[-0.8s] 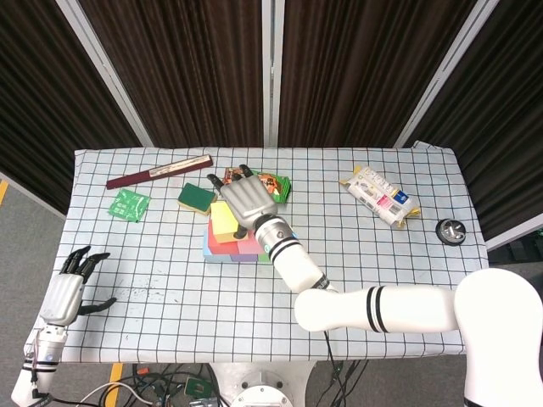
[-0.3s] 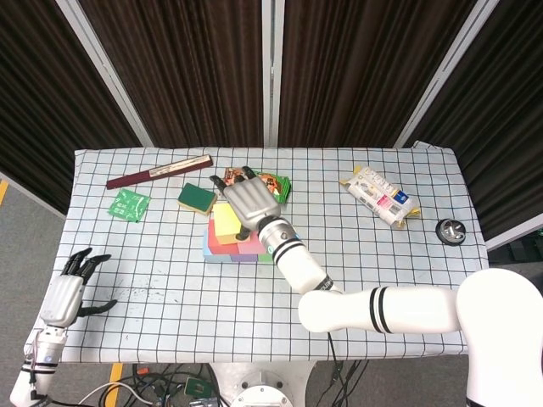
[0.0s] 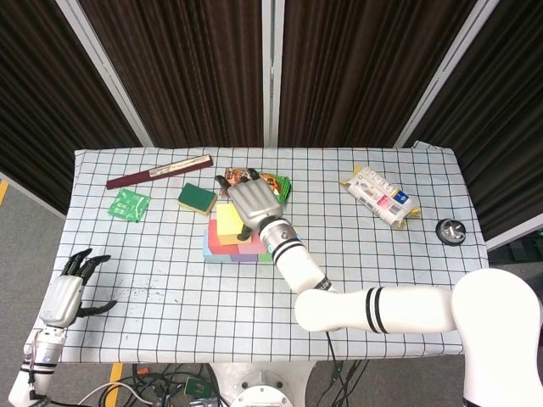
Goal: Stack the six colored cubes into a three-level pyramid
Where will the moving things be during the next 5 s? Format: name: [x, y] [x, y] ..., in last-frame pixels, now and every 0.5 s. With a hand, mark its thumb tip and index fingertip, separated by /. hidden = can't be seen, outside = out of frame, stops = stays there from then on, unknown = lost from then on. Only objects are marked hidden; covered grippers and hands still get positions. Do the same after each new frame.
left hand: [117, 301]/[111, 256] [117, 300]/[111, 254] [116, 300]/[110, 254] [116, 299]/[109, 254] [115, 300]/[109, 255] [115, 300]/[109, 255] [115, 302]/[109, 257] [115, 301]/[108, 256] [115, 299]/[108, 253] [115, 295]/[108, 250] [112, 289]/[105, 244]
right hand: [238, 237]/[216, 176] [235, 238]/[211, 178] [234, 237]/[216, 174] [232, 238]/[213, 176] [232, 240]/[213, 178] [230, 240]/[211, 178] [230, 240]/[211, 178] [230, 240]/[210, 179] [230, 242]/[211, 181] [233, 243]/[213, 181] [273, 240]/[250, 176]

